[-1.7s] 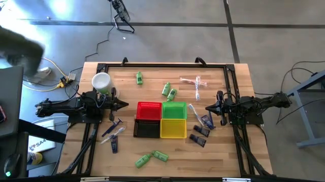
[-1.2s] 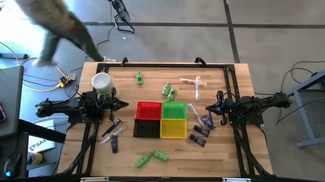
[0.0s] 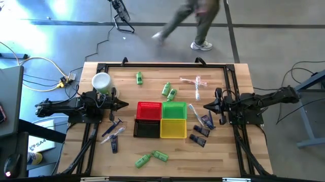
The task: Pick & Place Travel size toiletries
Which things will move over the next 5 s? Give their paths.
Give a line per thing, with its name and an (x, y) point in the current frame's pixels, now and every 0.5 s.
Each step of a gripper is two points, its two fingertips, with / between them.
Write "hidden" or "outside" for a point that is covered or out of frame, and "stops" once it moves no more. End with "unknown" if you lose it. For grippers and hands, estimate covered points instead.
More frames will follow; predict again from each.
robot's right gripper: (203, 107)/(203, 107) (195, 100)/(196, 100) (188, 98)/(188, 98) (187, 93)/(187, 93) (191, 90)/(191, 90) (189, 91)/(189, 91) (189, 90)/(189, 90) (189, 90)/(189, 90) (188, 88)/(193, 84) (187, 88)/(193, 84) (188, 89)/(195, 86)

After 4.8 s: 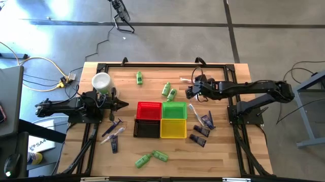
robot's right gripper: (189, 87)/(195, 84) (191, 92)/(198, 90) (196, 94)/(203, 93) (193, 94)/(200, 93) (193, 93)/(200, 92) (194, 94)/(200, 93) (196, 95)/(203, 94) (197, 94)/(201, 94) stops

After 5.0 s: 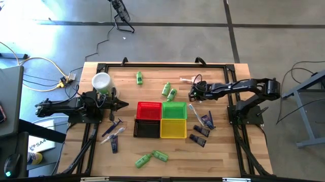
white toothbrush in clear wrapper: (197, 89) (196, 84) (191, 81) (184, 80) (183, 80) (181, 80) (180, 81) (178, 82) (173, 85) (164, 89) (157, 92)
robot's left gripper: (129, 105)/(129, 105) (129, 105)/(129, 105) (129, 104)/(129, 105) (129, 101)/(129, 101) (128, 98)/(128, 103) (128, 95)/(128, 101) (136, 95)/(136, 101) (145, 93)/(146, 99) (148, 83)/(150, 88) (149, 84)/(150, 90) (152, 88)/(152, 94)
robot's right gripper: (197, 95)/(199, 95) (197, 90)/(197, 90) (189, 87)/(189, 87) (184, 85)/(184, 85) (183, 85)/(183, 85) (181, 85)/(181, 85) (180, 86)/(180, 86) (178, 88)/(178, 88) (171, 92)/(171, 91) (163, 93)/(163, 93) (155, 97)/(155, 97)

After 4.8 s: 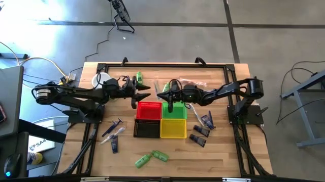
white toothbrush in clear wrapper: (158, 91) (154, 93) (154, 93) (154, 93) (154, 93) (154, 93) (154, 95) (150, 99) (147, 103) (149, 108) (151, 110)
robot's left gripper: (151, 88)/(151, 94) (155, 89)/(155, 95) (157, 90)/(157, 96) (157, 91)/(157, 94) (157, 93)/(157, 94) (157, 93)/(157, 94) (159, 95)/(159, 96) (155, 102)/(155, 103) (153, 105)/(153, 106) (152, 105)/(153, 107) (156, 101)/(157, 106)
robot's right gripper: (157, 95)/(157, 95) (155, 98)/(155, 98) (156, 98)/(156, 97) (156, 98)/(156, 97) (156, 98)/(156, 98) (156, 101)/(157, 98) (169, 97)/(171, 92) (179, 90)/(180, 86) stops

